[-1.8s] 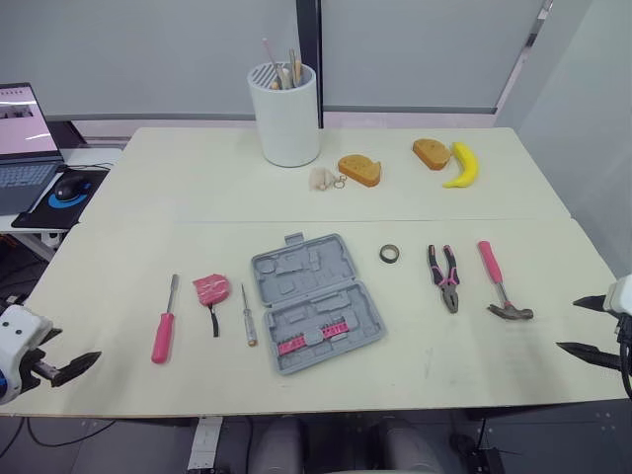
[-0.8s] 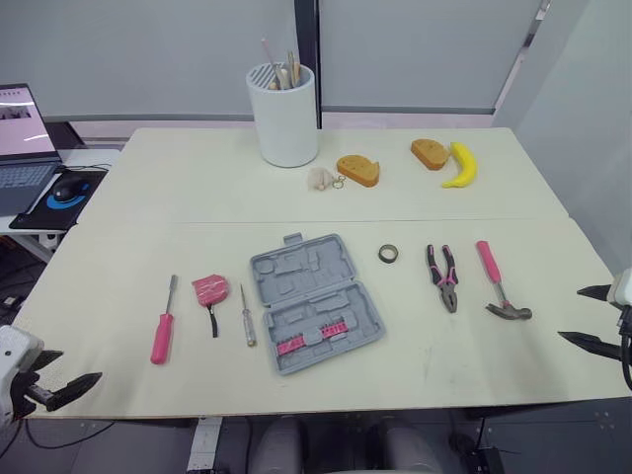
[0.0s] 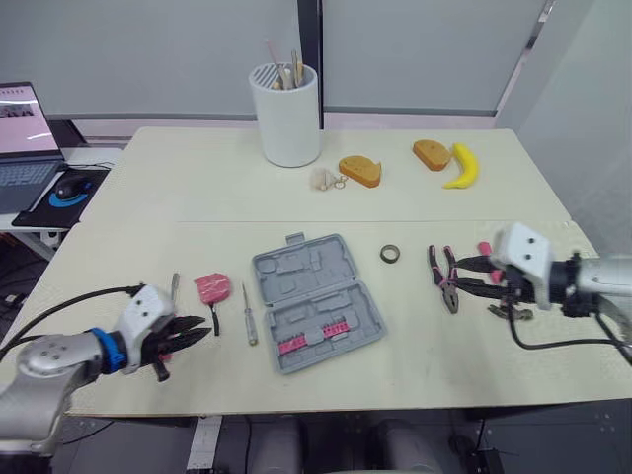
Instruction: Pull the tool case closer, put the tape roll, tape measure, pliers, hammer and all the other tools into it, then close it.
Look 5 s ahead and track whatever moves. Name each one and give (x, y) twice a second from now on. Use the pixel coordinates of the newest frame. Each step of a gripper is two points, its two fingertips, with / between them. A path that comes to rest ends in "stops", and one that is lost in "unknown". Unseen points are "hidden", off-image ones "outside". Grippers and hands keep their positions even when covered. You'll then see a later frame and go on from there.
grey plastic tool case: (315, 302) (314, 303) (312, 303) (315, 306) (337, 318) (343, 334) (346, 350) (347, 357) stops
left gripper: (205, 319)/(211, 329) (226, 314)/(231, 321) (247, 310)/(251, 313) (268, 307)/(271, 308) (289, 312)/(291, 314) (294, 325)/(296, 327) (294, 340)/(296, 342) (289, 345)/(291, 347) (280, 342)/(282, 344) (271, 339)/(273, 342) (187, 341)/(201, 354)
right gripper: (453, 265)/(448, 281) (416, 269)/(412, 281) (379, 274)/(376, 280) (355, 282)/(353, 284) (381, 305)/(379, 307) (389, 321)/(387, 323) (393, 337)/(391, 339) (401, 343)/(399, 345) (412, 343)/(410, 345) (423, 343)/(421, 346) (488, 314)/(477, 332)

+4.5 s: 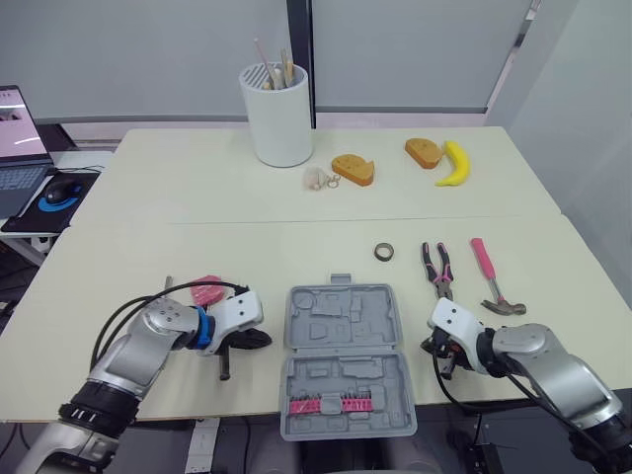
black tape roll: (384, 252) (385, 252) (387, 253) (387, 253) (387, 253) (386, 253) (384, 253) (382, 250) (334, 274) (301, 294) (300, 298)
left gripper: (271, 339)/(273, 342) (187, 341)/(201, 354) (104, 342)/(130, 367) (87, 347)/(117, 373) (172, 299)/(196, 332) (246, 265)/(263, 305) (270, 267)/(283, 313) (280, 265)/(291, 314) (258, 280)/(265, 330) (245, 293)/(250, 343) (245, 296)/(249, 346)
right gripper: (423, 343)/(421, 346) (488, 314)/(477, 332) (554, 286)/(534, 318) (560, 278)/(537, 316) (469, 257)/(452, 285) (393, 242)/(383, 261) (380, 245)/(374, 259) (378, 245)/(374, 254) (328, 270)/(325, 277) (297, 289)/(293, 297) (297, 292)/(293, 300)

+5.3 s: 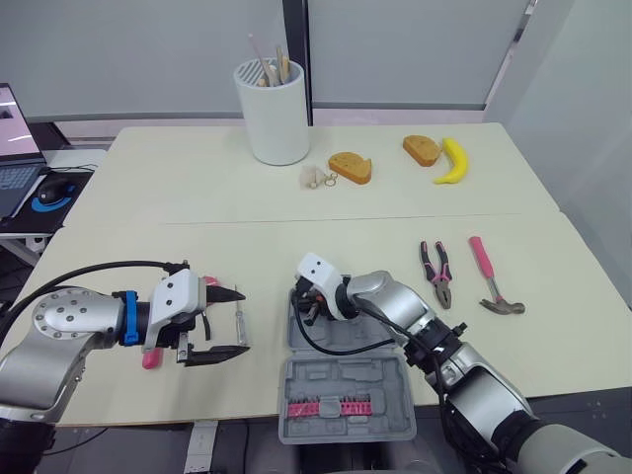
black tape roll: (301, 299) (302, 300) (302, 301) (303, 301) (306, 301) (307, 301) (307, 301) (309, 301) stops
pink tape measure: (203, 292) (203, 292) (203, 292) (204, 292) (206, 292) (206, 291) (206, 291) (209, 290) (217, 286) stops
left gripper: (246, 297)/(250, 348) (245, 298)/(249, 349) (242, 299)/(246, 348) (227, 295)/(235, 341) (193, 286)/(211, 324) (137, 310)/(165, 339) (83, 346)/(119, 367) (106, 338)/(144, 354) (161, 323)/(204, 324) (180, 316)/(213, 313) (199, 309)/(222, 302)
right gripper: (298, 294)/(294, 302) (296, 297)/(292, 305) (299, 297)/(295, 304) (311, 287)/(308, 295) (339, 266)/(336, 274) (434, 291)/(426, 302) (544, 329)/(527, 347) (513, 293)/(489, 332) (399, 267)/(397, 323) (387, 271)/(386, 326) (375, 274)/(375, 329)

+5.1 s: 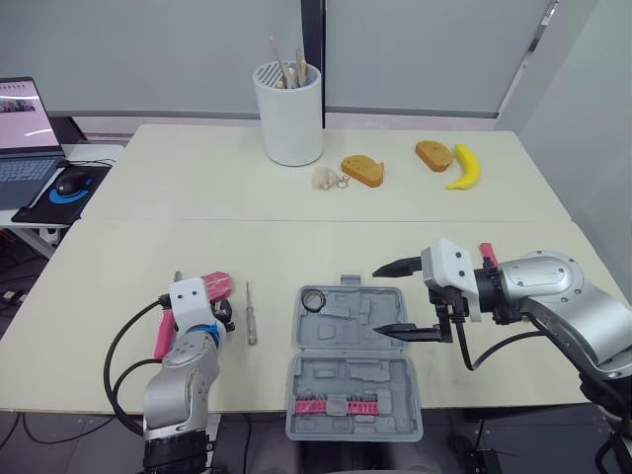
pink tape measure: (214, 287) (212, 295) (205, 322) (199, 355) (196, 365) (194, 369) (192, 371) (193, 371) (194, 370) (189, 374) (187, 376)
left gripper: (202, 308)/(224, 300) (205, 314)/(210, 313) (198, 342)/(203, 342) (190, 376)/(196, 378) (183, 388)/(189, 390) (181, 392)/(186, 394) (177, 394)/(185, 397) (165, 384)/(181, 404) (160, 363)/(175, 408) (180, 358)/(175, 408) (188, 356)/(178, 406)
right gripper: (372, 275)/(373, 330) (371, 276)/(372, 331) (366, 286)/(369, 344) (358, 304)/(365, 367) (353, 307)/(362, 371) (353, 306)/(361, 370) (352, 306)/(360, 370) (349, 303)/(358, 368) (345, 302)/(354, 367) (343, 310)/(350, 374) (341, 312)/(348, 375)

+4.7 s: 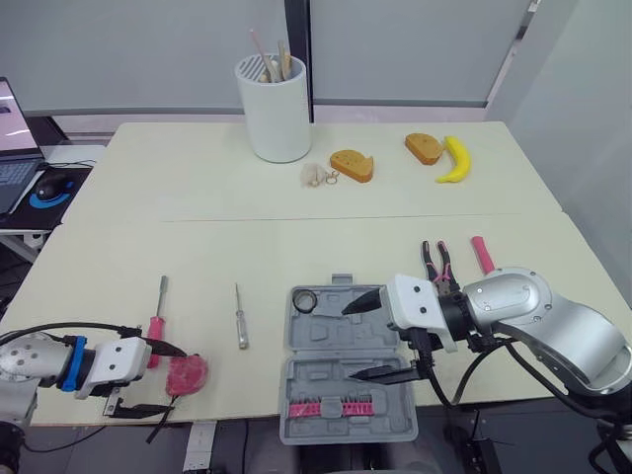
pink tape measure: (187, 375) (187, 376) (188, 377) (216, 362) (260, 341) (296, 337) (308, 328) (324, 326) (390, 343) (455, 367) (442, 367)
left gripper: (188, 355)/(175, 408) (188, 357)/(179, 405) (188, 358)/(184, 401) (215, 342)/(214, 386) (258, 319)/(258, 367) (294, 315)/(291, 361) (305, 305)/(306, 352) (312, 302)/(312, 355) (320, 312)/(315, 374) (326, 330)/(317, 397) (333, 338)/(323, 407)
right gripper: (342, 313)/(349, 376) (341, 312)/(348, 375) (341, 311)/(348, 374) (359, 313)/(362, 374) (375, 319)/(367, 371) (333, 327)/(311, 349) (317, 320)/(296, 333) (329, 324)/(316, 330) (394, 343)/(382, 347) (459, 368)/(447, 371) (447, 367)/(435, 369)

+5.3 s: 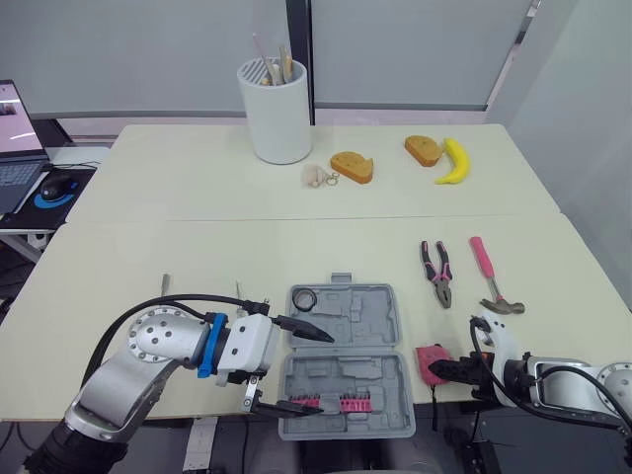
pink tape measure: (434, 365) (445, 368) (445, 368) (445, 368) (448, 364) (453, 352) (458, 340) (416, 302) (381, 301) (377, 302) (375, 303)
left gripper: (335, 341)/(324, 410) (337, 339)/(327, 408) (340, 340)/(331, 407) (344, 341)/(335, 409) (345, 338)/(336, 406) (340, 327)/(334, 392) (336, 316)/(332, 378) (311, 288)/(319, 340) (298, 288)/(307, 336) (303, 288)/(313, 336) (310, 286)/(318, 336)
right gripper: (440, 365)/(428, 367) (460, 357)/(445, 372) (471, 343)/(459, 386) (450, 348)/(450, 397) (448, 341)/(447, 388) (452, 331)/(451, 374) (456, 322)/(455, 361) (414, 284)/(417, 320) (380, 287)/(386, 314) (377, 288)/(384, 317) (375, 288)/(384, 320)

